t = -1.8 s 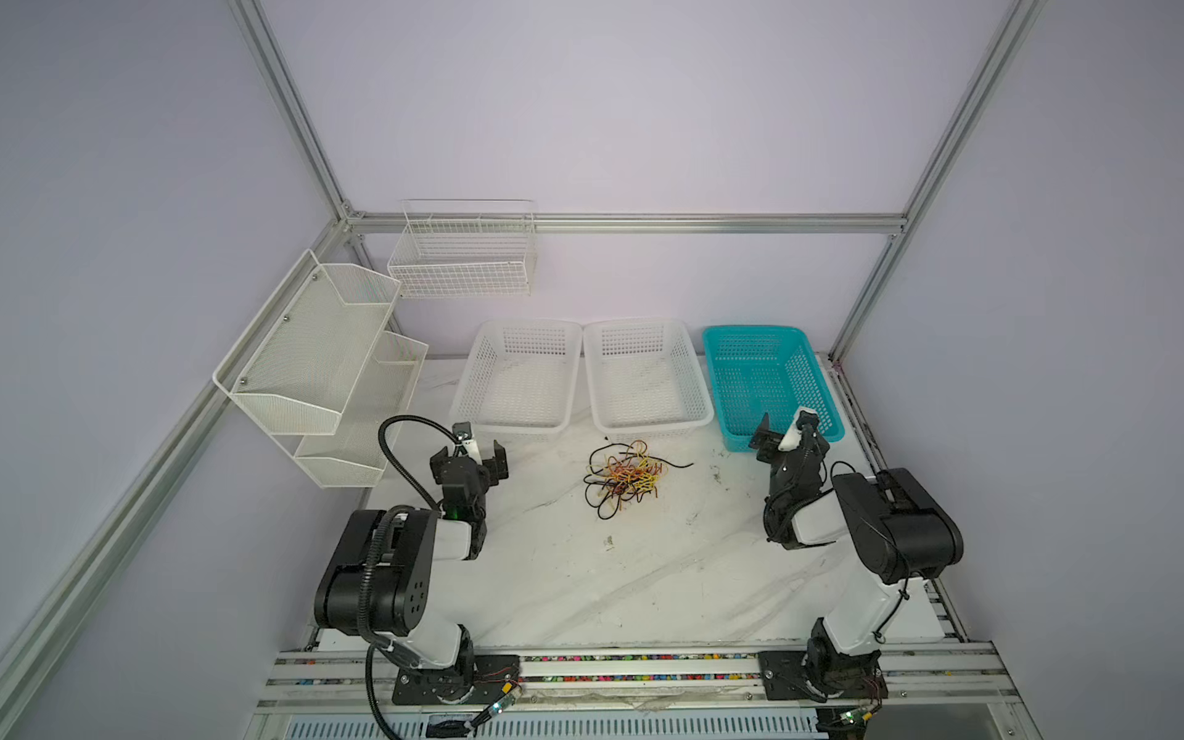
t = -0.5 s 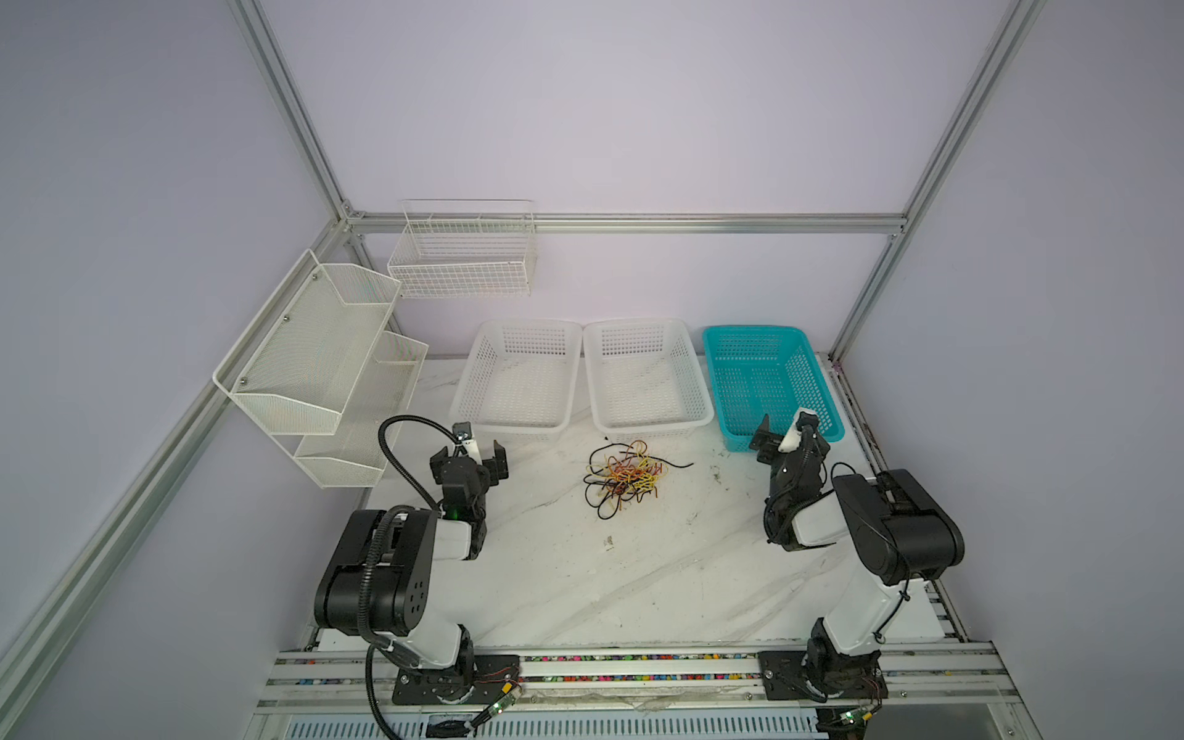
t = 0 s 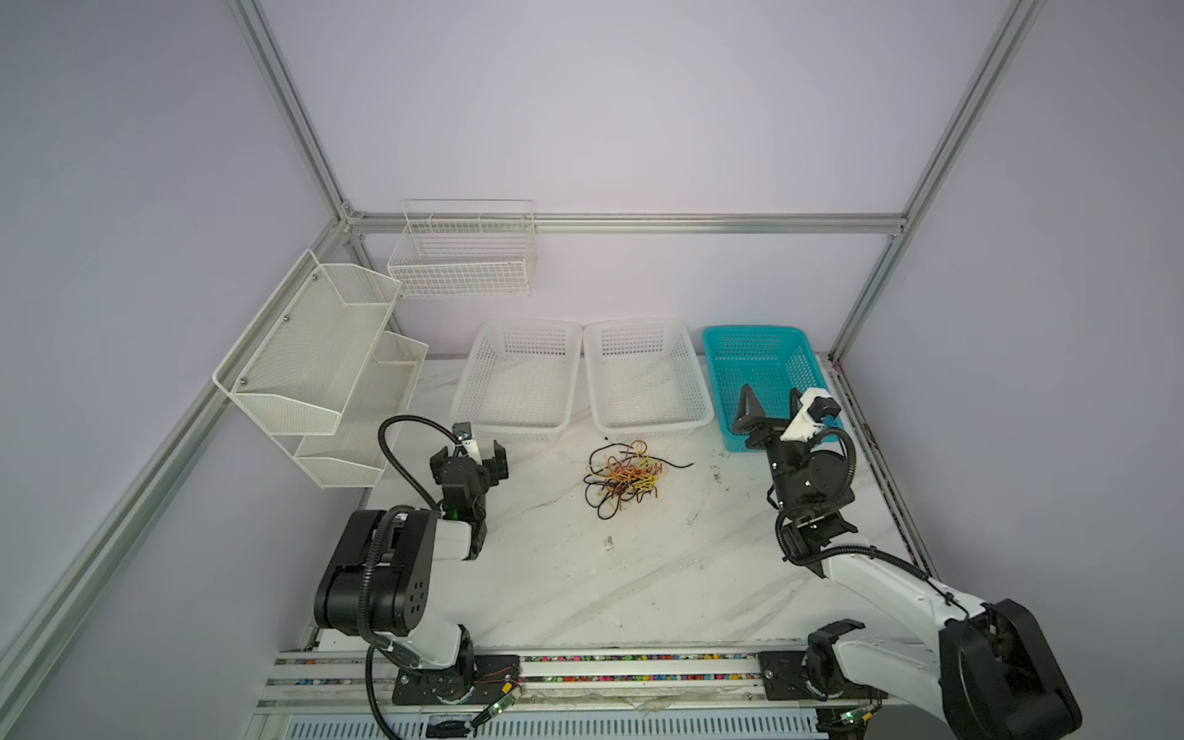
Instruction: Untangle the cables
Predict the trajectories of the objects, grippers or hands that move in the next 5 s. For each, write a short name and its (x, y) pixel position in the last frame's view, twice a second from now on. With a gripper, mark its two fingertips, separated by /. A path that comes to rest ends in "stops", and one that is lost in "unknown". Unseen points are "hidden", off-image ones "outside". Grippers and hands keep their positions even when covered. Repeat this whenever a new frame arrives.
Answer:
yellow cable: (640, 468) (640, 468) (640, 468) (636, 468) (626, 471) (613, 474) (598, 490) (597, 518) stops
black cable: (612, 483) (612, 483) (612, 483) (610, 482) (599, 477) (585, 472) (575, 486) (578, 511) (581, 523) (580, 528) (579, 534)
red cable: (625, 472) (625, 472) (625, 472) (621, 472) (610, 470) (597, 468) (586, 478) (586, 502) (589, 515) (585, 520) (580, 524)
black cable: (625, 472) (625, 472) (625, 472) (621, 472) (610, 468) (596, 463) (586, 472) (588, 493) (592, 506) (589, 511) (587, 515)
red cable: (627, 477) (627, 477) (627, 477) (623, 477) (612, 475) (599, 472) (588, 483) (588, 509) (591, 523) (587, 527) (584, 532)
yellow cable: (633, 481) (633, 481) (633, 481) (627, 481) (616, 481) (603, 481) (593, 494) (594, 521) (597, 535) stops
robot's left gripper: (448, 448)/(494, 443) (439, 438)/(488, 431) (456, 437)/(501, 422) (489, 467)/(524, 446) (526, 495)/(560, 475) (541, 507)/(574, 487) (548, 507)/(580, 487) (561, 512)/(583, 498) (573, 509)/(576, 507) (566, 508)/(567, 507) (565, 512)/(566, 511)
robot's right gripper: (746, 386)/(792, 391) (684, 398)/(716, 404) (651, 455)/(683, 459) (639, 480)/(664, 484) (627, 470)/(646, 475) (616, 480)/(623, 481) (602, 493)/(604, 492) (605, 516)/(607, 515) (626, 527)/(628, 526) (627, 522)/(641, 517) (617, 515)/(624, 513)

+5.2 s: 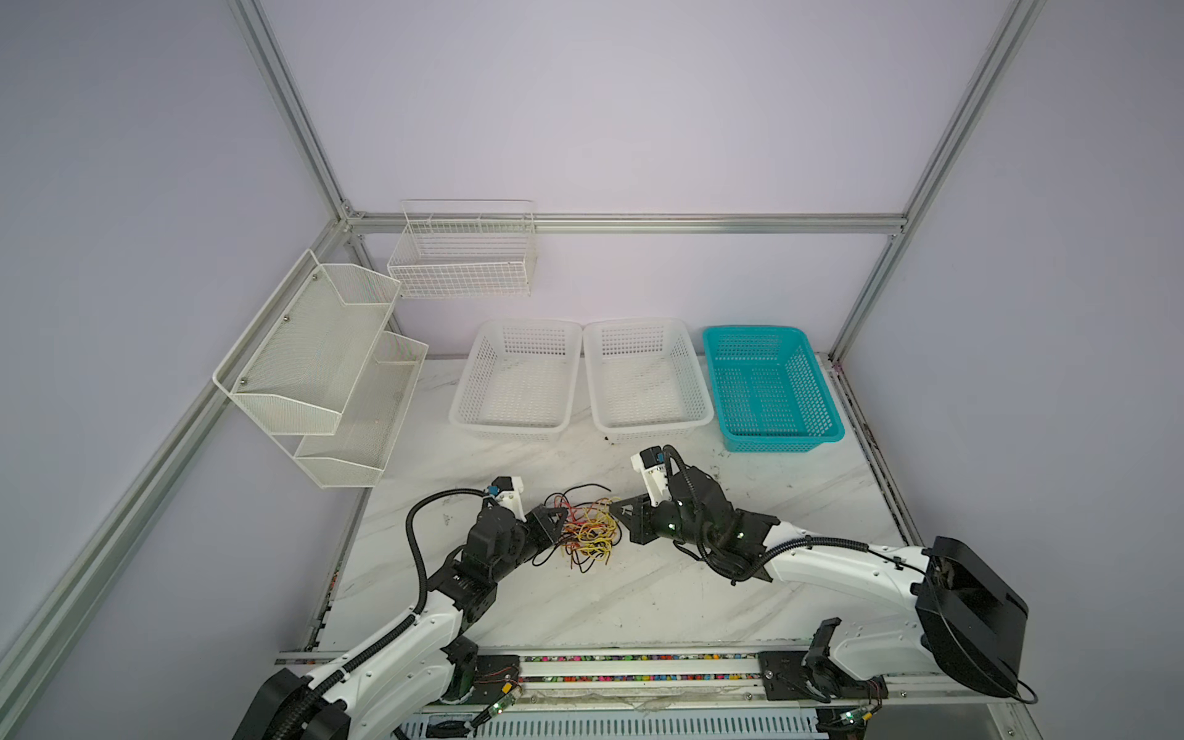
yellow cable: (599, 522) (626, 463) (660, 431) (661, 427) (671, 406) (664, 400) (638, 407) stops
robot's left gripper: (564, 513)/(565, 512) (557, 528)/(559, 527) (554, 528)/(557, 526) (541, 499)/(576, 489) (503, 480)/(552, 481) (471, 476)/(526, 476) (474, 478)/(528, 479) (506, 508)/(552, 501) (528, 553)/(564, 535) (539, 552)/(568, 536) (547, 550)/(565, 539)
robot's right gripper: (613, 506)/(615, 505) (648, 448)/(651, 447) (675, 428)/(677, 427) (675, 420)/(677, 419) (697, 389)/(699, 390) (677, 378)/(679, 378) (649, 376)/(671, 381) (621, 491)/(643, 487) (597, 555)/(617, 548) (593, 547)/(609, 543) (597, 547)/(598, 547)

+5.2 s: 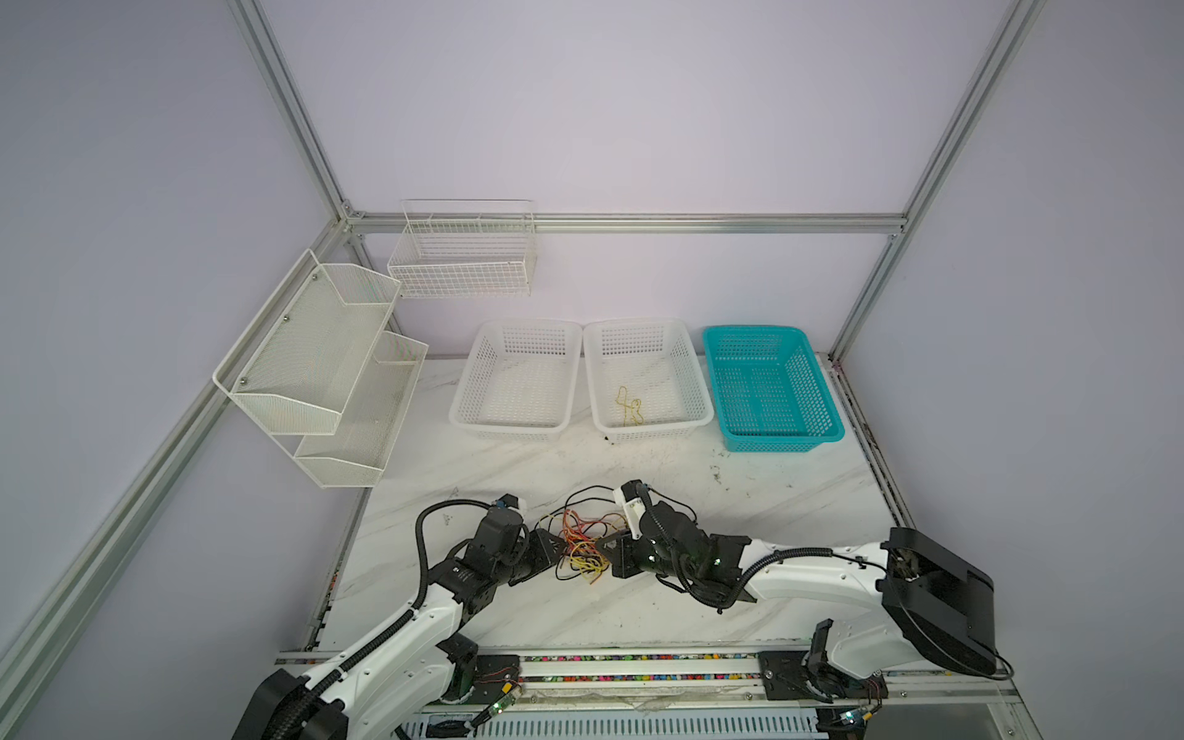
black cable: (579, 546) (603, 536) (614, 514) (659, 488) (688, 483) (670, 485) (640, 507) (636, 510) (628, 518) (623, 531) (623, 541)
red cable: (583, 536) (599, 522) (612, 490) (640, 466) (638, 490) (635, 490) (615, 513) (611, 516) (604, 523) (603, 531) (604, 536)
black cable: (588, 524) (599, 538) (609, 525) (640, 524) (649, 524) (654, 528) (649, 537) (646, 541) (641, 546) (640, 552) (639, 556)
red cable: (583, 544) (598, 529) (610, 499) (644, 479) (648, 496) (638, 495) (608, 524) (603, 527) (596, 534) stops
yellow cable: (588, 557) (607, 540) (625, 512) (668, 490) (690, 485) (672, 491) (637, 511) (632, 514) (625, 521) (622, 534) (621, 544)
robot's left gripper: (551, 550)/(563, 543) (558, 550)/(559, 550) (559, 542)/(559, 541) (548, 545)/(549, 544) (546, 547)/(547, 546) (531, 554)/(559, 537) (541, 539)/(569, 520) (533, 524)/(554, 504) (544, 535)/(568, 513) (565, 527)/(587, 515) (577, 514)/(580, 512)
robot's right gripper: (598, 544)/(600, 543) (617, 531)/(619, 530) (634, 507)/(636, 506) (691, 459)/(693, 459) (741, 443)/(744, 442) (692, 469)/(694, 468) (658, 485)/(660, 483) (654, 486)/(656, 485) (639, 497)/(641, 496) (627, 510)/(628, 508) (625, 516)/(627, 515)

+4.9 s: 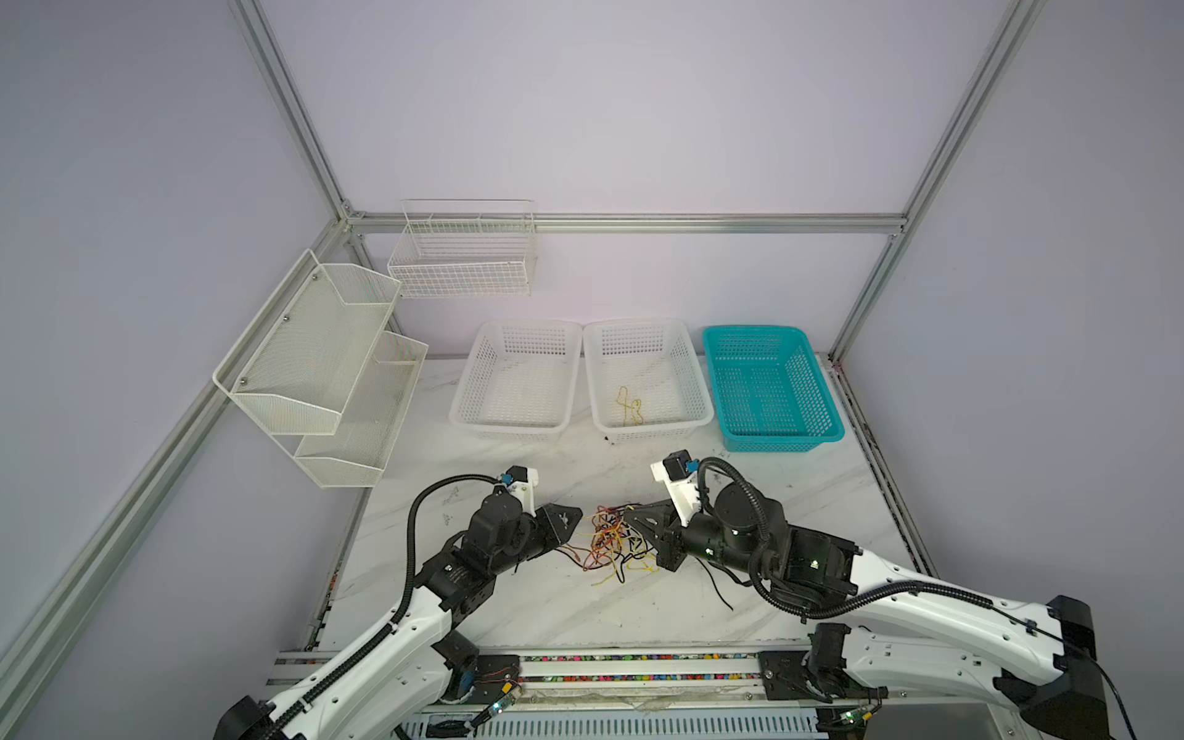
black cable: (623, 540) (623, 532) (631, 505) (621, 519) (610, 528) (604, 532) (599, 531) (596, 526) (639, 501) (684, 482) (739, 456)
red cable: (605, 536) (602, 528) (609, 509) (594, 525) (594, 530) (590, 532) (585, 532) (579, 531) (583, 517) (570, 524) (564, 532)
black cable: (640, 555) (634, 553) (629, 540) (609, 561) (596, 570) (593, 573) (591, 573) (590, 573) (607, 558) (604, 560) (598, 562)
red cable: (598, 544) (593, 535) (594, 520) (581, 532) (583, 538) (579, 540) (574, 539) (568, 537) (570, 526) (557, 532) (553, 538)
yellow cable: (622, 544) (626, 535) (642, 511) (624, 528) (614, 554) (607, 561) (599, 561) (591, 559) (595, 531) (582, 530) (574, 540)
robot's left gripper: (575, 516)/(581, 513) (556, 520)/(557, 520) (531, 515)/(532, 515) (519, 523)/(521, 522) (533, 514)/(535, 514) (531, 511)/(532, 511) (526, 508)/(527, 508) (519, 504)/(520, 504) (497, 504)/(498, 504) stops
robot's right gripper: (625, 515)/(626, 514) (657, 492)/(659, 492) (722, 470)/(724, 470) (711, 470)/(729, 475) (628, 511)/(646, 504) (626, 521)/(642, 517) (618, 535)/(626, 533) (623, 533)/(625, 533) (721, 477)/(722, 478) (778, 441)/(779, 442) (819, 403)/(821, 404)

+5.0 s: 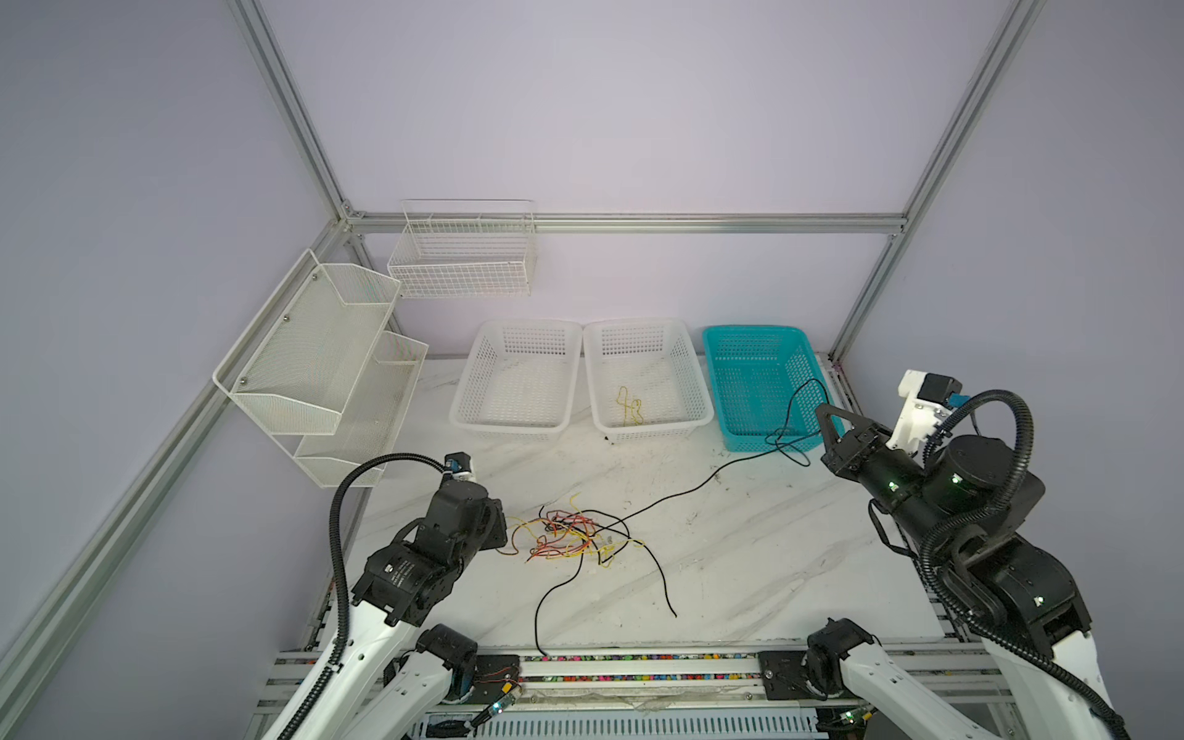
black cable: (738, 461) (783, 409) (750, 431) (718, 454) (680, 429) (641, 401) (566, 362) (535, 356) (534, 377) (537, 399) (540, 409)
robot's left gripper: (488, 509)/(490, 508) (489, 505)/(491, 505) (495, 504)/(496, 504) (502, 494)/(503, 494) (504, 495)/(506, 495) (504, 494)/(506, 494) (507, 495)/(509, 495) stops
robot's right gripper: (818, 405)/(820, 406) (889, 352)/(890, 353) (800, 388)/(802, 388) (735, 408)/(736, 408) (719, 379)/(720, 379) (672, 345)/(674, 345) (594, 285)/(596, 285) (548, 279)/(550, 279) (548, 339)/(550, 339) (530, 376)/(549, 370) (558, 395)/(584, 383)

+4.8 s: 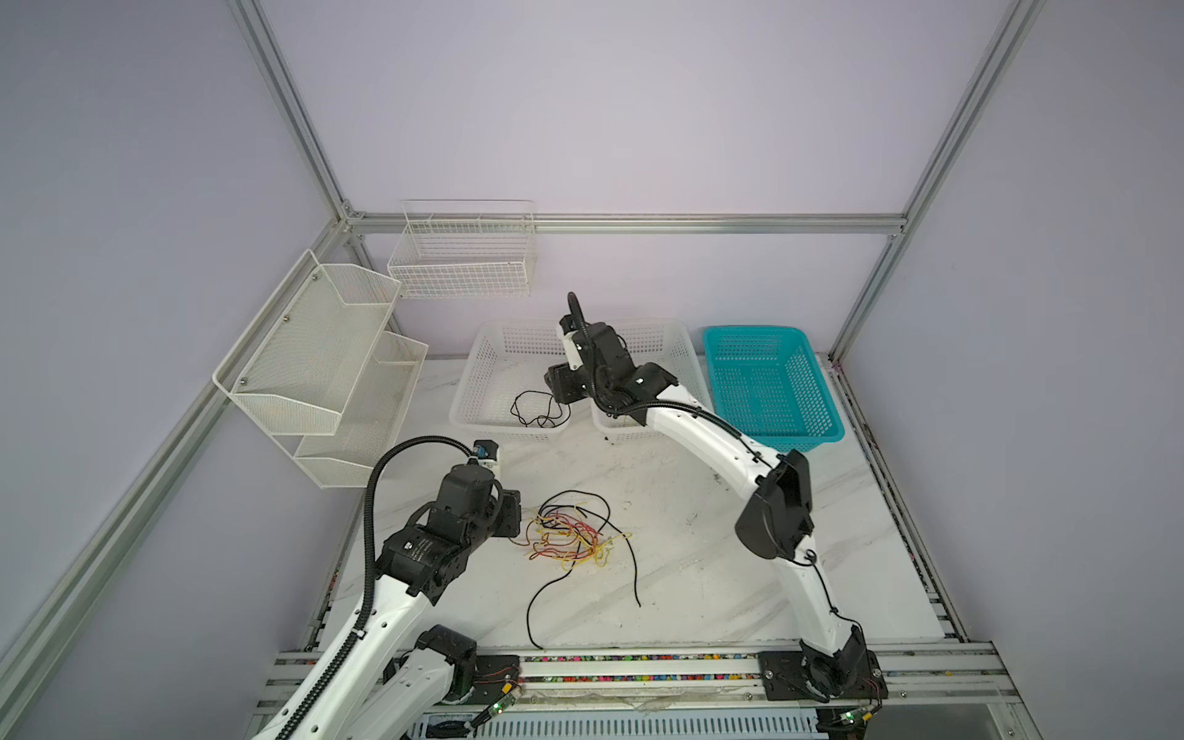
red cable: (566, 533) (568, 535) (566, 535) (566, 526) (577, 497) (593, 478) (630, 452) (700, 408) (741, 340) (785, 319) (780, 326)
red cable: (561, 538) (564, 542) (564, 545) (569, 557) stops
yellow cable: (575, 542) (575, 546) (574, 549) (571, 565) stops
robot's left gripper: (510, 497)/(511, 497) (515, 499)/(517, 499) (519, 500)/(521, 500) (515, 499)/(528, 501) (503, 498)/(543, 503) (543, 493)/(582, 499) (579, 512)/(603, 523) (536, 509)/(576, 520) (485, 491)/(536, 494) stops
robot's right gripper: (544, 379)/(569, 370) (579, 476)/(600, 460) (563, 543)/(578, 531) (577, 528)/(578, 527) (615, 488)/(617, 487) (634, 470)/(636, 470) (684, 429)/(686, 429) (777, 386)/(779, 387) (821, 343)/(822, 345) (862, 349)/(863, 352) (863, 359)/(865, 362)

